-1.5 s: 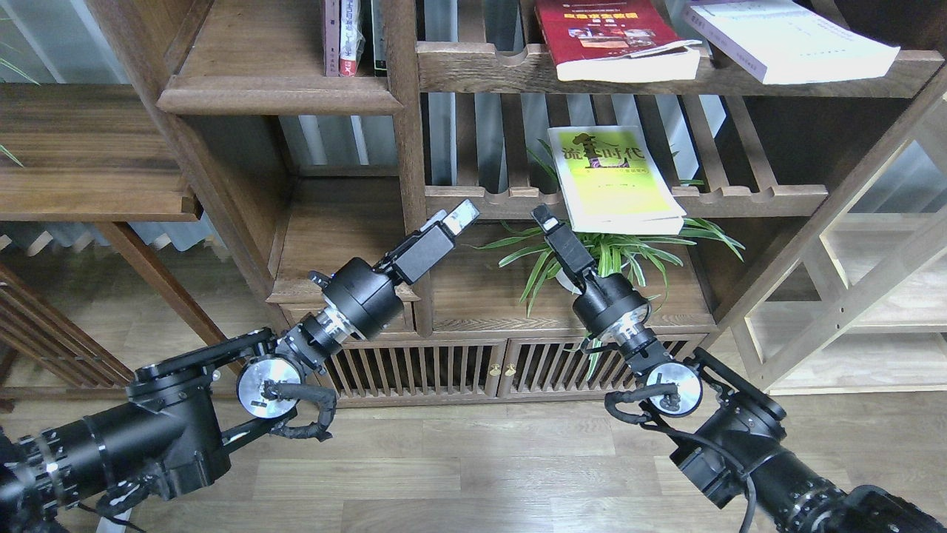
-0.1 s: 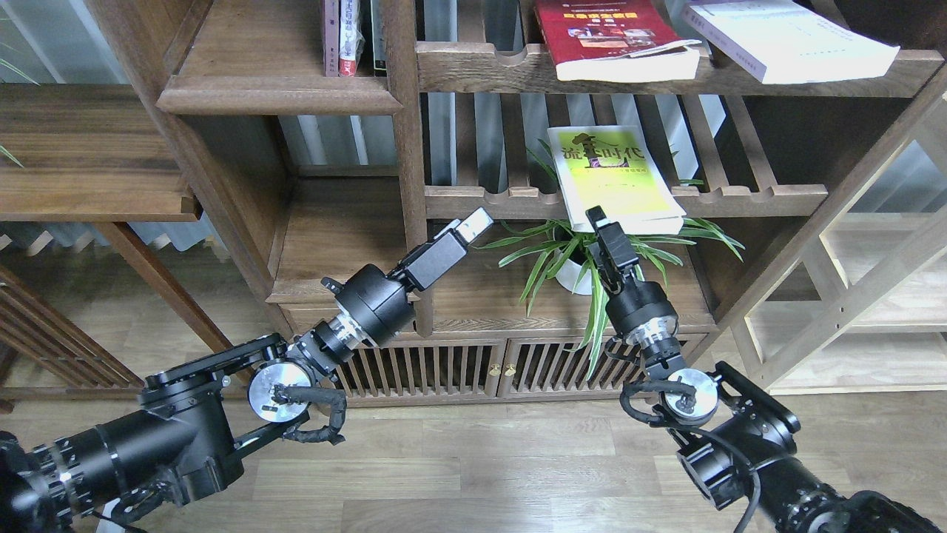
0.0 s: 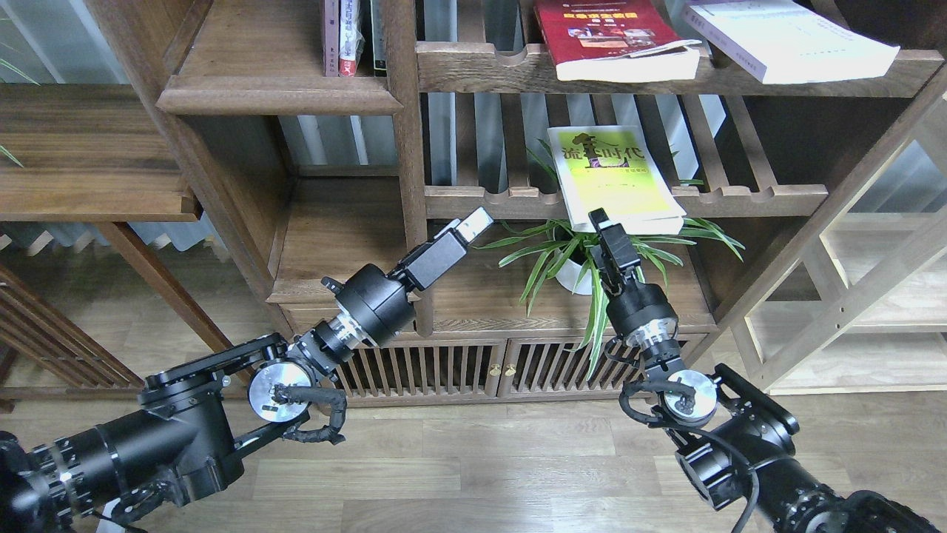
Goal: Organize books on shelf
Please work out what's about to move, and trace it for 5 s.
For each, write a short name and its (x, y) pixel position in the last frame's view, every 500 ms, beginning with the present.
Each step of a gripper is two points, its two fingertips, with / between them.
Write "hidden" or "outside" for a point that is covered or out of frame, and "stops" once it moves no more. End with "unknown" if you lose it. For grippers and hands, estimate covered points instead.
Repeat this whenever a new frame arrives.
yellow-green book: (616, 179) (616, 179) (616, 179) (616, 179) (616, 179) (616, 179) (616, 179) (615, 177) (609, 170) (593, 176) (579, 202)
robot's left gripper: (458, 189)/(504, 250) (460, 189)/(506, 251) (459, 192)/(505, 253) (458, 196)/(504, 257) (457, 196)/(504, 256) (452, 194)/(500, 254) (452, 194)/(500, 254) (450, 194)/(497, 253) (433, 200)/(479, 257) (417, 193)/(463, 247) (413, 201)/(459, 254)
robot's right gripper: (627, 224)/(571, 245) (628, 229)/(573, 248) (637, 213)/(583, 231) (645, 200)/(592, 216) (634, 205)/(592, 218) (630, 204)/(592, 216) (625, 206)/(600, 214) (616, 202)/(609, 204) (603, 195)/(600, 196) (589, 207)/(584, 209) (589, 226)/(585, 227)

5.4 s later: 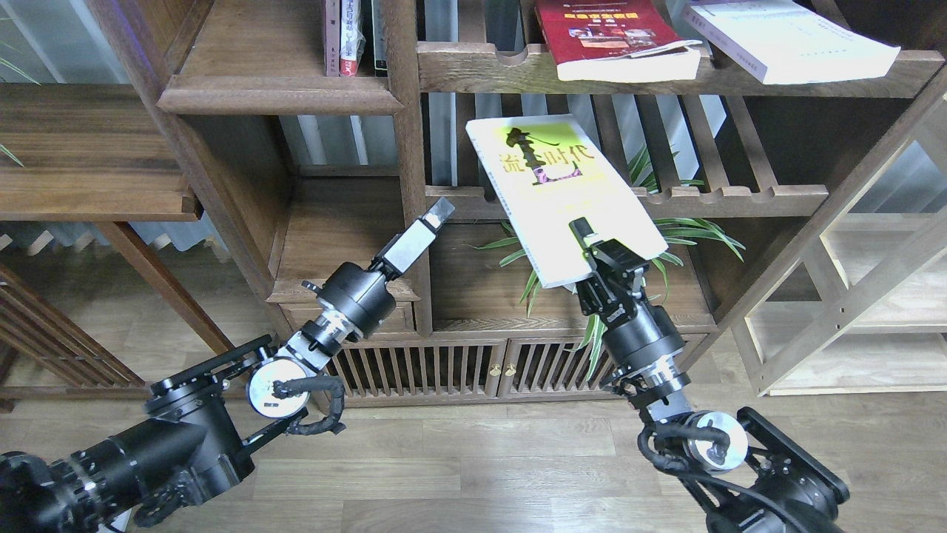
yellow-green book: (564, 198) (531, 213) (509, 229) (489, 245) (477, 255) (475, 255) (475, 254) (463, 262) (423, 259) (353, 196) (288, 115)
robot's left gripper: (421, 183)/(472, 234) (448, 209)/(493, 264) (439, 201)/(488, 247) (444, 213)/(484, 255) (436, 219)/(468, 252) (453, 229)/(470, 248) (458, 246)/(458, 246) (460, 252)/(460, 252) (423, 262)/(423, 262) (348, 187)/(348, 187) (298, 98)/(298, 98)
robot's right gripper: (564, 228)/(559, 230) (538, 242)/(530, 246) (511, 258)/(501, 263) (501, 269)/(490, 275) (489, 276)/(479, 282) (486, 278)/(475, 285) (493, 275)/(470, 290) (529, 256)/(480, 284) (562, 256)/(513, 281) (563, 251)/(516, 277) (564, 268)/(519, 296)

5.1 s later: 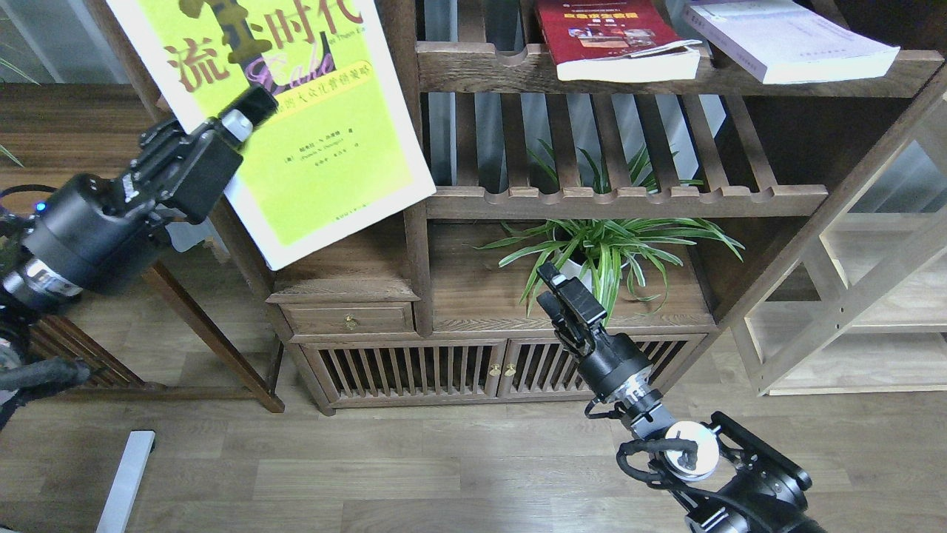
yellow-green book: (274, 96) (168, 52) (118, 30) (121, 16) (149, 7) (176, 3) (206, 3) (236, 1) (228, 2) (262, 3) (271, 3)
robot's left gripper: (269, 81)/(269, 81) (135, 17)/(135, 17) outside outside outside outside outside outside outside outside outside
robot's right gripper: (564, 269)/(519, 297) (562, 272)/(517, 300) (553, 274)/(508, 302) (540, 271)/(495, 300) (543, 271)/(497, 299) (550, 268)/(505, 297) (554, 269)/(508, 297) (562, 265)/(516, 292) stops

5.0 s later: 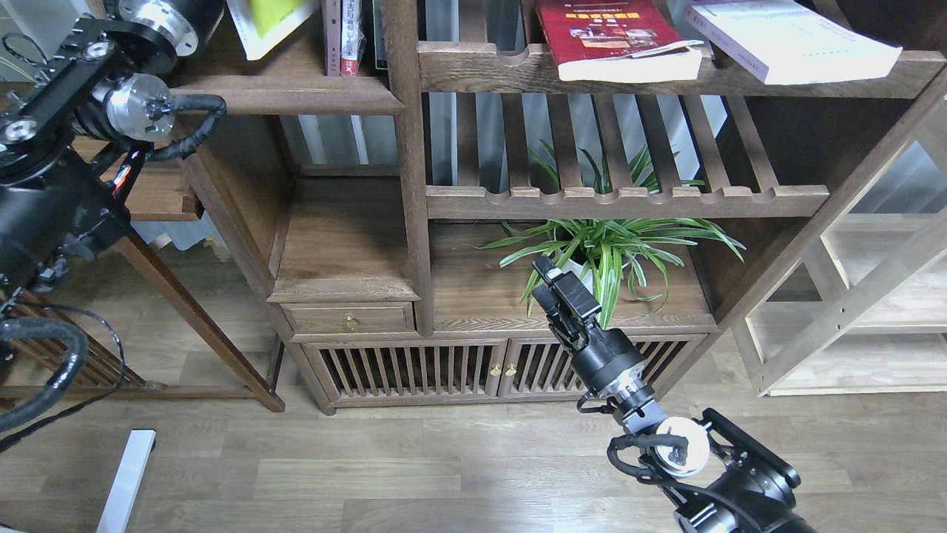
yellow-green book: (271, 3) (275, 4) (275, 13) (280, 15) (290, 15) stops
robot's right gripper: (561, 263)/(515, 290) (568, 266)/(522, 293) (571, 264)/(525, 292) (570, 265)/(524, 293) (573, 266)/(527, 294) (574, 267)/(528, 295) (576, 262)/(527, 291) (588, 252)/(536, 281) (595, 237)/(539, 261) (621, 197)/(560, 218) (632, 187)/(569, 208)

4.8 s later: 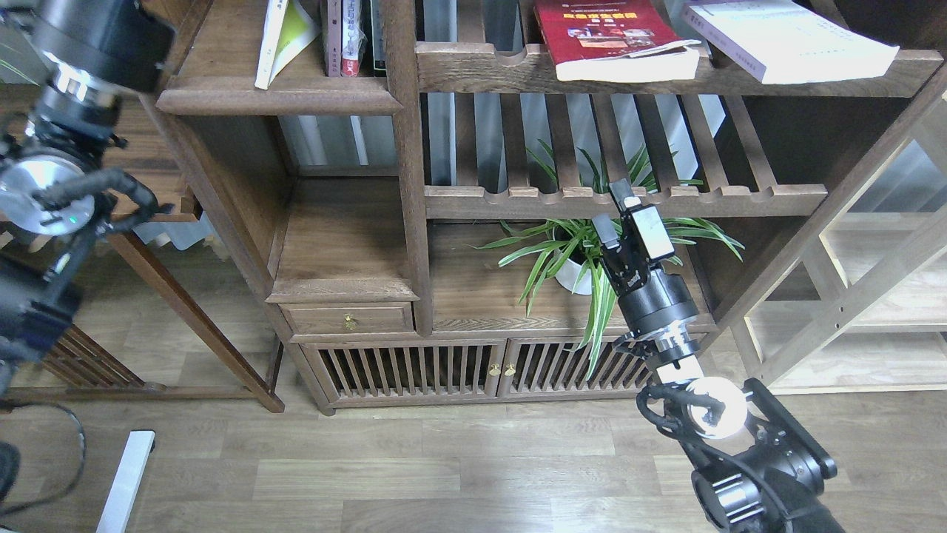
red book: (614, 31) (614, 31) (614, 31) (614, 31) (614, 31) (614, 31) (612, 29) (613, 27) (627, 19) (619, 14) (581, 23)
robot's left gripper: outside outside/(377, 50) (338, 78)/(411, 141) (362, 114)/(427, 177) (370, 122)/(433, 186) (370, 123)/(433, 186) (369, 125)/(431, 188) (367, 125)/(429, 188) (366, 124)/(428, 187) (360, 111)/(427, 170) (374, 90)/(446, 142)
robot's right gripper: (635, 191)/(572, 211) (624, 139)/(558, 165) (613, 97)/(546, 126) (627, 59)/(561, 88) (647, 48)/(583, 77) (644, 43)/(584, 70) (631, 43)/(590, 62) (624, 40)/(606, 49) (635, 32)/(632, 33) (609, 6)/(605, 7) (557, 30)/(553, 31)

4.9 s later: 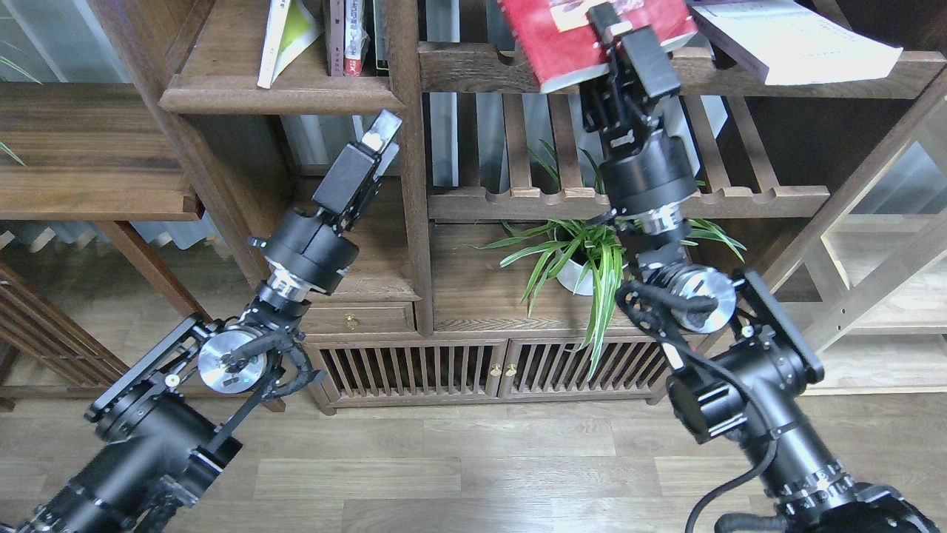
red book: (590, 16) (538, 53) (513, 73) (507, 78) (501, 82) (490, 88) (485, 91) (485, 91) (486, 85) stops
robot's left gripper: (368, 99)/(440, 152) (377, 61)/(453, 115) (396, 30)/(471, 86) (419, 45)/(484, 102) (409, 35)/(474, 85) (426, 40)/(484, 95) (435, 35)/(486, 88) (453, 40)/(498, 90) (466, 40)/(496, 74) (483, 47)/(487, 51) (482, 52)/(484, 54)
robot's right gripper: (579, 11)/(575, 12) (543, 76)/(539, 77) (527, 104)/(524, 106) (522, 107)/(518, 109) (517, 109)/(514, 111) (506, 115)/(502, 117) (502, 118)/(498, 120) (498, 120)/(494, 122) (496, 121)/(492, 123) (496, 120)/(491, 123) (529, 101)/(500, 116)

